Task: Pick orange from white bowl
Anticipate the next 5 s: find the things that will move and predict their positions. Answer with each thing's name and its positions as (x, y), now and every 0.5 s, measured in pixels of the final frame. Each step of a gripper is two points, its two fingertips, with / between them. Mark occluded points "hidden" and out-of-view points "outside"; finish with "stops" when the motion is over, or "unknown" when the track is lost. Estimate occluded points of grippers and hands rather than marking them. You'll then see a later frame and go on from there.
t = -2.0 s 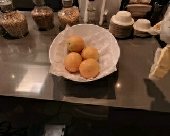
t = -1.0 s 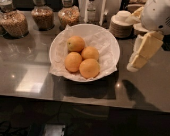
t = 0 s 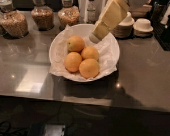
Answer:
robot gripper: (93, 40)/(99, 0) (91, 39)/(98, 1) (78, 38)/(95, 10) (68, 26)/(91, 11) (65, 16)/(90, 8) (64, 17)/(89, 9) (64, 20)/(89, 11) (64, 34)/(88, 23) (62, 43)/(87, 29) (61, 48)/(86, 33) (60, 49)/(86, 35)

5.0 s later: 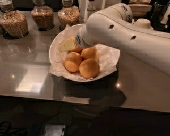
orange: (76, 44) (76, 44) (76, 44) (76, 44) (76, 43) (78, 41) (83, 36) (93, 36) (103, 36) (100, 32) (100, 29)
robot gripper: (60, 49)/(86, 35) (59, 51)/(85, 36) (62, 50)/(84, 37) (66, 49)/(83, 39) (67, 48)/(83, 39) (69, 46)/(85, 37) (72, 41)/(89, 32) (82, 41)/(98, 30) (92, 41)/(106, 30) (91, 38)/(101, 26) (93, 35)/(102, 22)

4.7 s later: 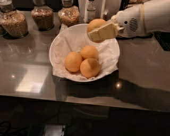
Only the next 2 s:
orange: (99, 31) (101, 28) (104, 24) (109, 26) (118, 36)
robot gripper: (90, 37)/(100, 24) (94, 35)/(102, 21) (98, 32)/(105, 17) (103, 35)/(109, 18) (111, 48)/(117, 27)

